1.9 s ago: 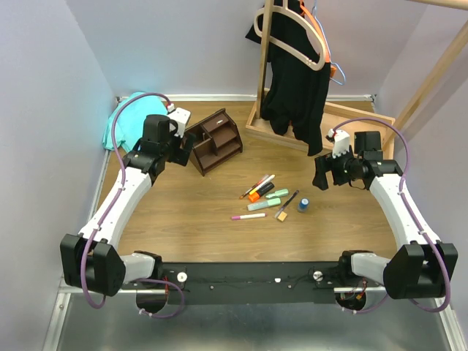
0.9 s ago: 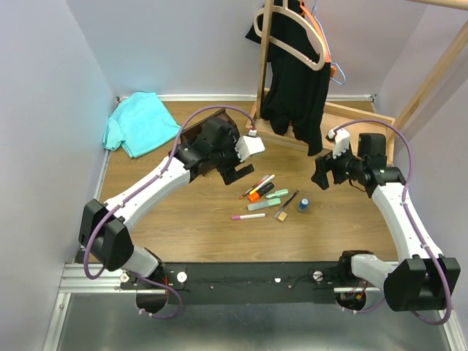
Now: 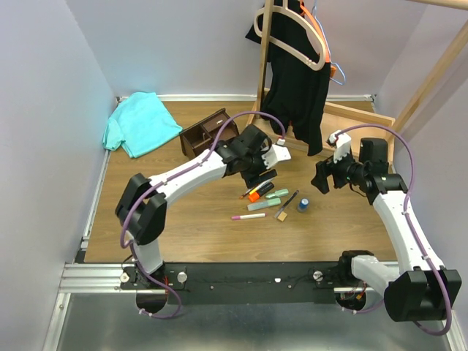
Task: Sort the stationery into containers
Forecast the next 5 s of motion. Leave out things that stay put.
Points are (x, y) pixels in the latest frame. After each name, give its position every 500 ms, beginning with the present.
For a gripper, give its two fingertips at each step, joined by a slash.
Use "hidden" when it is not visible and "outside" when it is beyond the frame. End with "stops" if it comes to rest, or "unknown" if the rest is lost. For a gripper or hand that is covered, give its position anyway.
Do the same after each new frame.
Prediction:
grey highlighter with green cap: (264, 204) (264, 204) (264, 204) (264, 204) (264, 204) (264, 204) (262, 205) (251, 181) (223, 137) (203, 124) (201, 128)
robot's left gripper: (253, 167)/(259, 184) (258, 184)/(261, 191) (267, 198)/(268, 205) (273, 205)/(274, 210) (277, 202)/(278, 204) (270, 201)/(272, 206) (269, 204)/(270, 208) (263, 189)/(264, 194) (228, 137)/(231, 140) (205, 113)/(209, 117) (201, 120)/(205, 123)
robot's right gripper: (313, 181)/(331, 169) (313, 183)/(330, 171) (313, 183)/(330, 171) (313, 180)/(330, 167) (313, 181)/(330, 168) (313, 181)/(330, 167) (313, 181)/(330, 167) (313, 175)/(329, 162) (311, 158)/(327, 147) (313, 150)/(330, 142) (314, 150)/(331, 142)

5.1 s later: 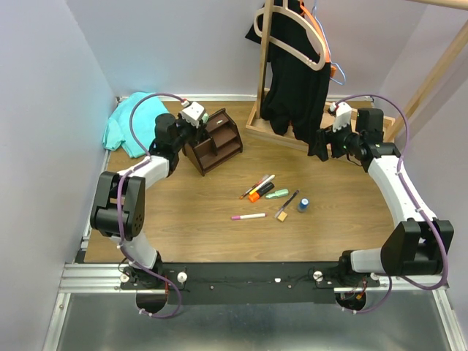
black highlighter with orange cap: (261, 192) (261, 192) (261, 192) (261, 192) (261, 192) (261, 192) (261, 192) (261, 194) (254, 194) (249, 168) (250, 165)
robot's left gripper: (201, 121)/(205, 123) (195, 122)/(205, 129) (246, 157)/(248, 170) (265, 181)/(264, 192) (267, 178)/(267, 186) (251, 195)/(252, 200) (251, 193)/(253, 202) (255, 196)/(258, 204) (248, 200)/(249, 202) (242, 162)/(243, 164) (245, 170)/(246, 171)
robot's right gripper: (314, 150)/(331, 142) (313, 154)/(330, 147) (314, 161)/(332, 154) (319, 169)/(338, 161) (321, 178)/(339, 169) (320, 179)/(338, 169) (318, 179)/(334, 167) (317, 179)/(332, 167) (317, 178)/(333, 166) (313, 171)/(327, 160) (274, 165)/(279, 145)

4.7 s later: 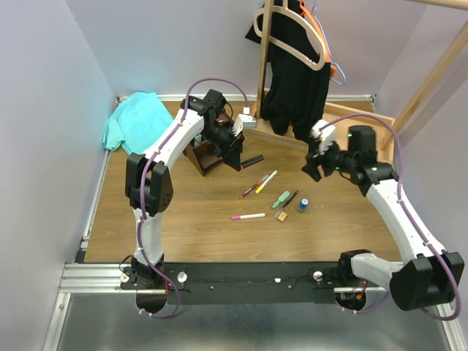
black highlighter with orange cap: (249, 163) (250, 166) (251, 167) hidden hidden hidden (210, 130) (199, 124) (198, 128) hidden hidden
robot's left gripper: (240, 167)/(241, 169) (245, 172)/(246, 173) (244, 170)/(245, 171) (244, 167)/(245, 167) (238, 161)/(242, 163) (173, 133)/(196, 141) (139, 148)/(166, 147) (142, 155)/(168, 153) (143, 154)/(168, 153) (145, 154)/(170, 153) (188, 147)/(209, 161)
robot's right gripper: (304, 168)/(316, 154) (267, 167)/(269, 148) (254, 169)/(253, 153) (245, 168)/(244, 163) (246, 164)/(246, 164) (231, 151)/(231, 151) (205, 125)/(205, 125) (196, 119)/(196, 119) (194, 123)/(194, 123) (194, 136)/(201, 129) (229, 125)/(241, 112)

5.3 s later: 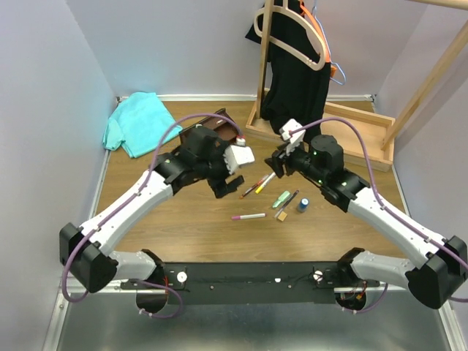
white marker with pink cap: (249, 216) (249, 216) (249, 216) (248, 216) (245, 210) (212, 149) (191, 120) (188, 125) (188, 131) (193, 144) (195, 148)
robot's left gripper: (228, 167)/(236, 189) (191, 169)/(207, 185) (145, 164)/(169, 169) (145, 172)/(169, 175) (145, 174)/(169, 177) (140, 174)/(165, 176) (138, 177)/(162, 178) (138, 180)/(163, 181) (138, 181)/(162, 181) (139, 180)/(163, 180) (154, 170)/(175, 178)
robot's right gripper: (264, 160)/(276, 148) (263, 183)/(266, 172) (236, 218)/(235, 208) (239, 221)/(238, 211) (235, 212)/(235, 212) (204, 148)/(204, 148) (184, 111)/(184, 111) (182, 116)/(182, 116) (182, 119)/(182, 119) (185, 126)/(188, 121) (222, 130)/(228, 122)

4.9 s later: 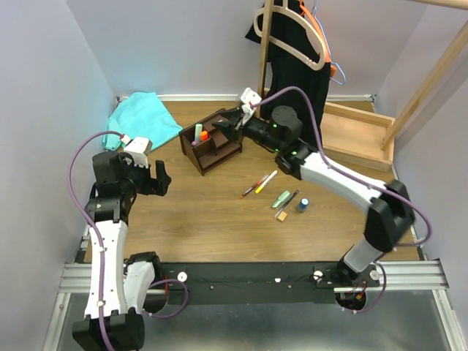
red pen: (254, 186) (254, 186) (254, 186) (254, 186) (254, 186) (254, 186) (254, 186) (246, 170) (230, 148) (211, 124) (203, 121)
robot's left gripper: (147, 173)/(170, 178) (202, 163)/(215, 181) (243, 166)/(255, 182) (251, 163)/(260, 174) (253, 170)/(261, 180) (254, 173)/(262, 183) (256, 175)/(262, 184) (258, 180)/(258, 180) (232, 121)/(232, 121) (208, 112)/(208, 112) (203, 111)/(203, 111)
robot's right gripper: (212, 123)/(218, 114) (263, 155)/(271, 149) (305, 144)/(320, 140) (308, 149)/(332, 142) (308, 153)/(331, 146) (308, 156)/(331, 149) (308, 158)/(331, 150) (309, 157)/(333, 149) (308, 149)/(330, 141) (297, 141)/(317, 130) (294, 140)/(312, 129)

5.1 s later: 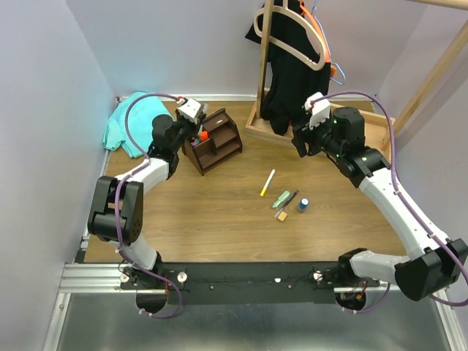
red pen: (201, 121) (200, 126) hidden (201, 135) stops
white marker with yellow cap: (268, 183) (268, 183) (268, 183) (268, 183) (268, 183) (268, 183) (268, 183) (268, 183) (254, 168) (233, 146) (199, 121)
robot's left gripper: (203, 113)/(203, 113) (197, 121)/(200, 122) (185, 106)/(201, 115) (252, 152)/(260, 166) (253, 167)/(260, 177) (180, 144)/(197, 153) (146, 149)/(166, 154) (143, 154)/(163, 157) (144, 156)/(164, 158) (149, 159)/(168, 160) (147, 163)/(166, 163)
robot's right gripper: (293, 139)/(311, 128) (291, 141)/(308, 130) (290, 139)/(308, 127) (308, 144)/(329, 137) (304, 176)/(318, 158) (276, 187)/(269, 170) (272, 195)/(262, 186) (267, 192)/(261, 187) (266, 191)/(266, 191) (224, 144)/(224, 144) (194, 115)/(194, 115)

